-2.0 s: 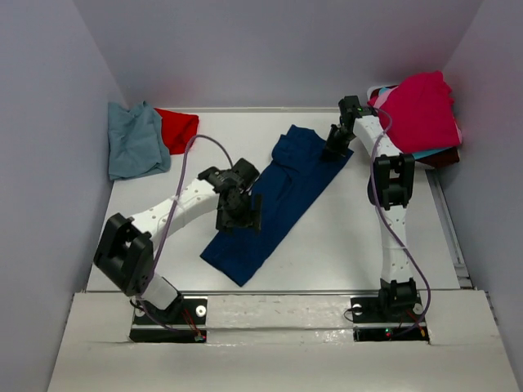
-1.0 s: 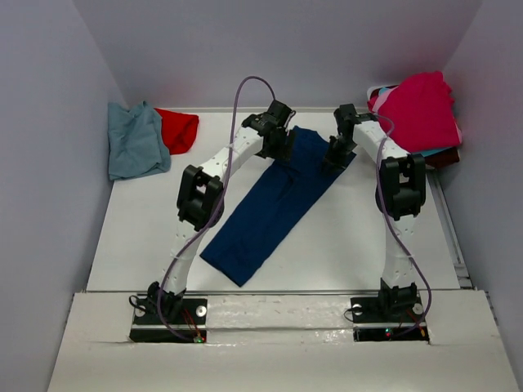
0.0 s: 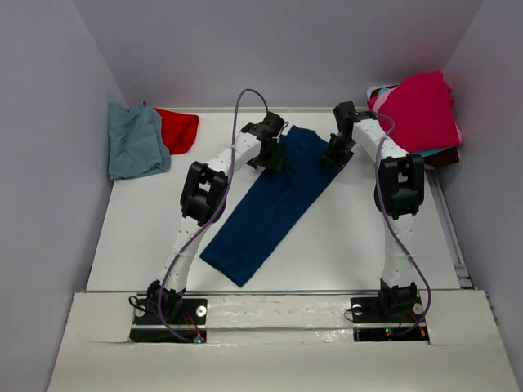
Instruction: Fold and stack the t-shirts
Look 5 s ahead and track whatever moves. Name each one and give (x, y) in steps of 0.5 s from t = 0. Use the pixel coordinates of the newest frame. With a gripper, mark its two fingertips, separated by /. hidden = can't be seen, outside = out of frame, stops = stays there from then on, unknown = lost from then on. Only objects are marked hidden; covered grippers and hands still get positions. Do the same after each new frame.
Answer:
navy blue t-shirt: (275, 203) (264, 204) (259, 207) (257, 208) (255, 204) (247, 200) stops
robot's left gripper: (255, 168)/(274, 172) (244, 169)/(262, 172) (234, 181)/(253, 184) (233, 181)/(253, 184) (231, 170)/(250, 171) (221, 166)/(240, 165) (214, 172)/(234, 173) (212, 156)/(234, 157) (225, 207)/(247, 209) (229, 229)/(251, 230) (227, 253)/(250, 255)
robot's right gripper: (321, 170)/(325, 172) (317, 166)/(322, 168) (306, 159)/(314, 163) (296, 152)/(309, 159) (293, 153)/(308, 160) (267, 214)/(285, 218) (263, 194)/(280, 197) (260, 184)/(277, 187) (267, 162)/(283, 167) (270, 162)/(285, 168) (276, 152)/(289, 159)

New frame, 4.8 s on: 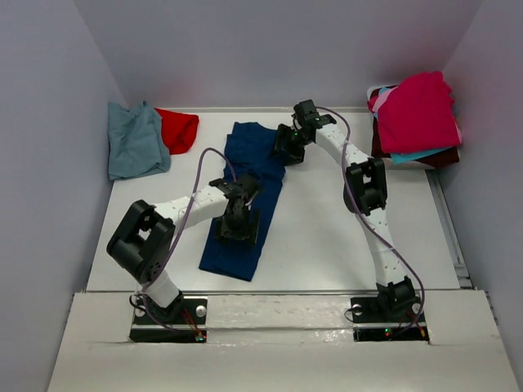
navy blue t-shirt: (246, 199) (248, 199) (251, 212) (254, 217) (255, 219) (255, 219) (255, 219) (255, 219) (255, 212) (258, 204) (261, 200)
robot's left gripper: (228, 244)/(251, 246) (232, 261)/(254, 265) (240, 281)/(262, 287) (256, 285)/(278, 294) (251, 219)/(276, 221) (241, 166)/(263, 166) (214, 152)/(235, 149) (216, 170)/(237, 169) (221, 163)/(241, 162) (229, 150)/(248, 148) (229, 145)/(249, 142)
robot's right gripper: (270, 157)/(284, 164) (288, 143)/(300, 151) (291, 141)/(303, 150) (292, 144)/(304, 152) (294, 144)/(307, 153) (278, 148)/(287, 153) (272, 150)/(280, 155) (269, 165)/(277, 170) (267, 159)/(277, 165) (278, 142)/(291, 151) (283, 135)/(295, 145)

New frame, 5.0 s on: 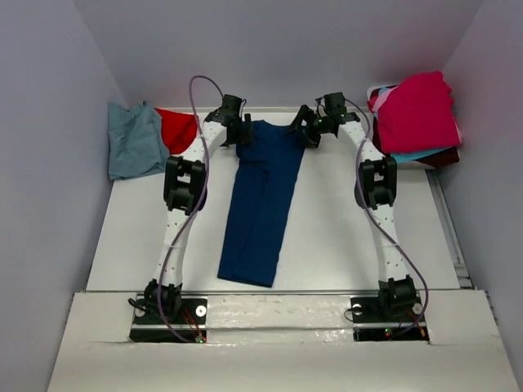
robot's left gripper: (229, 145)/(249, 142) (210, 116)/(234, 112) (213, 207)/(237, 204) (210, 247)/(233, 240) (213, 261)/(235, 253) (214, 258)/(236, 250) (216, 258)/(238, 250) (217, 256)/(238, 249) (219, 257)/(239, 249) (221, 256)/(241, 249) (214, 255)/(235, 248)
robot's right gripper: (283, 135)/(295, 145) (275, 133)/(291, 141) (267, 216)/(282, 219) (267, 266)/(282, 267) (257, 275)/(273, 276) (255, 275)/(268, 277) (240, 264)/(253, 266) (240, 270)/(252, 271) (246, 274)/(258, 275) (248, 277)/(261, 278) (233, 266)/(246, 267)

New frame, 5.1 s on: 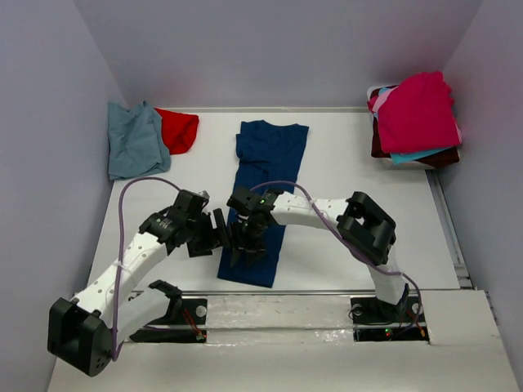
robot's left gripper: (212, 252)/(233, 245) (204, 243)/(225, 234) (200, 235)/(220, 225) (199, 232)/(220, 223) (201, 233)/(221, 224) (203, 238)/(224, 228) (214, 257)/(235, 250) (229, 266)/(247, 259) (231, 273)/(248, 265) stops
robot's right gripper: (231, 266)/(244, 266) (229, 266)/(241, 267) (229, 267)/(240, 268) (232, 270)/(242, 271) (240, 271)/(240, 271) (247, 271)/(247, 271) (248, 269)/(248, 269) (248, 269)/(248, 269) (249, 269)/(249, 269) (249, 266)/(249, 266) (254, 266)/(254, 266)

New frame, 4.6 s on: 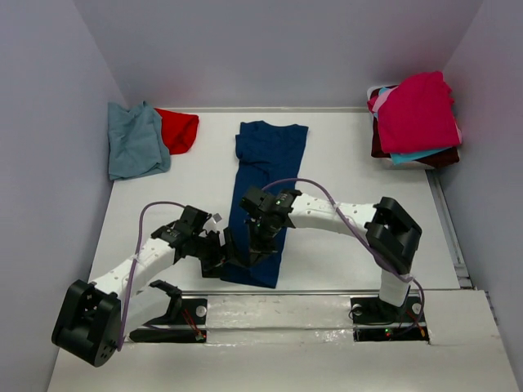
robot's right gripper: (249, 265)/(249, 265) (255, 266)/(255, 266) (259, 265)/(259, 265) (263, 265)/(263, 265) (260, 266)/(260, 266) (247, 266)/(257, 266) (253, 268)/(273, 269) (261, 275)/(272, 275) (262, 280)/(272, 280) stops

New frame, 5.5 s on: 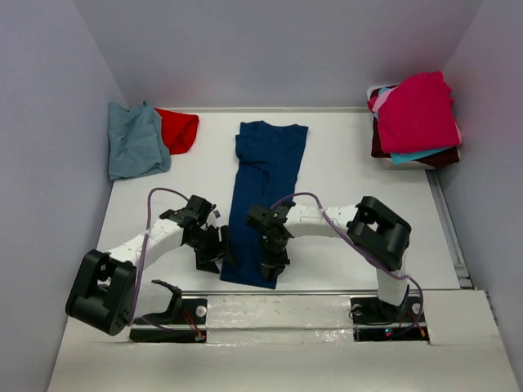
robot's left gripper: (219, 270)/(236, 264) (216, 272)/(227, 268) (215, 275)/(223, 272) (219, 270)/(223, 269) (222, 271)/(222, 271) stops
robot's right gripper: (265, 281)/(269, 281) (263, 279)/(266, 279) (263, 278)/(266, 278) (263, 278)/(267, 278) (263, 276)/(267, 276) (267, 278)/(271, 278) (263, 277)/(270, 277) (267, 278)/(267, 278) (271, 278)/(271, 278) (274, 279)/(274, 279) (277, 279)/(277, 279)

